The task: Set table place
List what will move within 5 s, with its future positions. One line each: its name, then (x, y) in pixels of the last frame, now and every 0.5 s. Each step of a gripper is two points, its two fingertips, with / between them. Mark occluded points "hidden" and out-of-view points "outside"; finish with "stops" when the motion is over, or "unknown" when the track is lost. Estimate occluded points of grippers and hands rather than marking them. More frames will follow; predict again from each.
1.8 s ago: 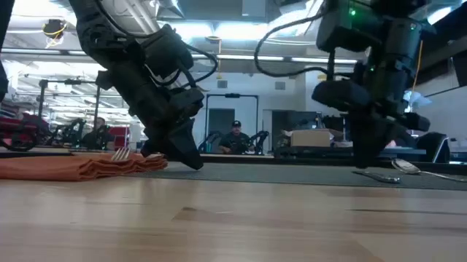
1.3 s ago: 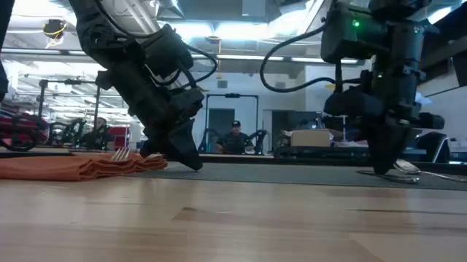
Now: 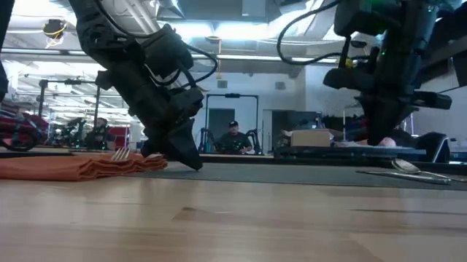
silver table knife: (406, 177) (406, 177) (406, 177) (407, 177) (408, 178) (408, 178) (408, 178) (408, 178) (412, 178) (418, 179) (421, 179)
gray woven placemat: (301, 175) (301, 175) (301, 175) (301, 175) (301, 175) (301, 175) (301, 175) (301, 175) (296, 176) (288, 177) (285, 178)
left gripper: (197, 170)/(202, 167) (196, 170)/(202, 166) (194, 172)/(199, 168) (194, 172)/(199, 168) (194, 172)/(199, 168) (194, 172)/(199, 168) (197, 162)/(202, 159) (202, 114)/(207, 110) (193, 80)/(198, 75) (175, 64)/(181, 61) (143, 61)/(149, 58)
right gripper: (370, 145)/(375, 145) (352, 158)/(357, 158) (351, 162)/(356, 162) (362, 173)/(367, 173) (360, 166)/(365, 166) (374, 153)/(379, 153) (358, 133)/(364, 135) (313, 142)/(320, 144) (320, 157)/(328, 159) (341, 160)/(350, 161) (343, 160)/(351, 161)

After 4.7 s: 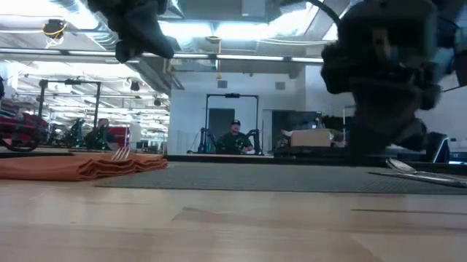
left gripper: (169, 58)/(174, 55) (127, 63)/(132, 60) (85, 68)/(90, 65) (35, 86)/(42, 85) (15, 102)/(22, 101) (0, 132)/(2, 130) (0, 167)/(0, 165) (0, 170)/(3, 168) (2, 169)/(14, 167) (19, 160)/(31, 158) (40, 150)/(50, 147)
right gripper: (350, 162)/(359, 162) (338, 159)/(346, 160) (325, 156)/(333, 158) (329, 157)/(336, 160) (325, 160)/(333, 163) (319, 164)/(325, 168) (312, 169)/(320, 175) (303, 172)/(312, 181) (301, 172)/(310, 181) (295, 173)/(303, 181) (288, 173)/(295, 182)

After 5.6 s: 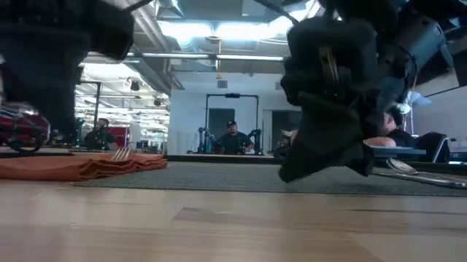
left gripper: (64, 137)/(73, 135) (115, 94)/(121, 93) (120, 107)/(124, 107) (129, 116)/(133, 116) (119, 129)/(123, 129) (123, 135)/(126, 135) (106, 153)/(112, 153) (101, 160)/(106, 160) (109, 159)/(113, 159) (120, 159)/(126, 159) (130, 137)/(135, 137)
right gripper: (279, 174)/(286, 183) (226, 83)/(232, 88) (229, 24)/(234, 28) (252, 0)/(256, 3) outside outside outside outside outside outside outside

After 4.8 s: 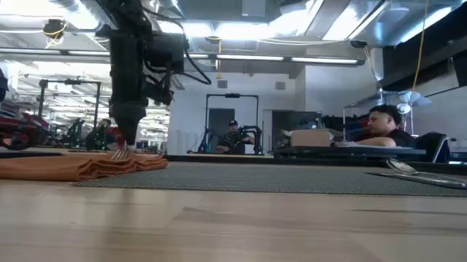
left gripper: (129, 145)/(134, 145) (132, 126)/(136, 126) (132, 110)/(135, 110) (122, 120)/(125, 119) (117, 133)/(121, 133) (122, 134)/(126, 134) (127, 130)/(131, 130) (131, 127)/(136, 127) (137, 105)/(142, 105) (119, 69)/(123, 68) (107, 43)/(112, 41)

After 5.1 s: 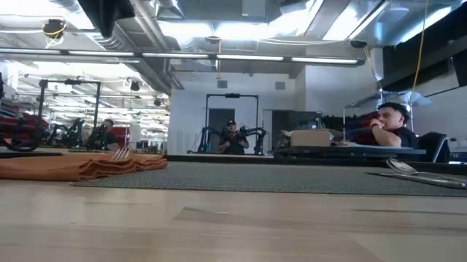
translucent red cup: hidden hidden hidden hidden hidden hidden (12, 51) (79, 62) (192, 79) (234, 97) (228, 115)
left gripper: (104, 38)/(110, 36) outside outside outside outside outside (26, 31)/(35, 28) (86, 45)/(94, 42) (187, 69)/(193, 65) (225, 89)/(231, 86) (222, 107)/(227, 104)

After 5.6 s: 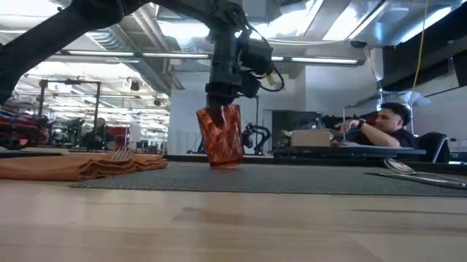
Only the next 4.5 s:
left gripper: (219, 129)/(223, 127) (221, 132)/(226, 131) (221, 114)/(228, 114) outside outside outside outside outside outside outside
right gripper: outside outside outside outside outside outside outside (258, 15)/(265, 22) (248, 49)/(255, 54) (238, 82)/(245, 87)

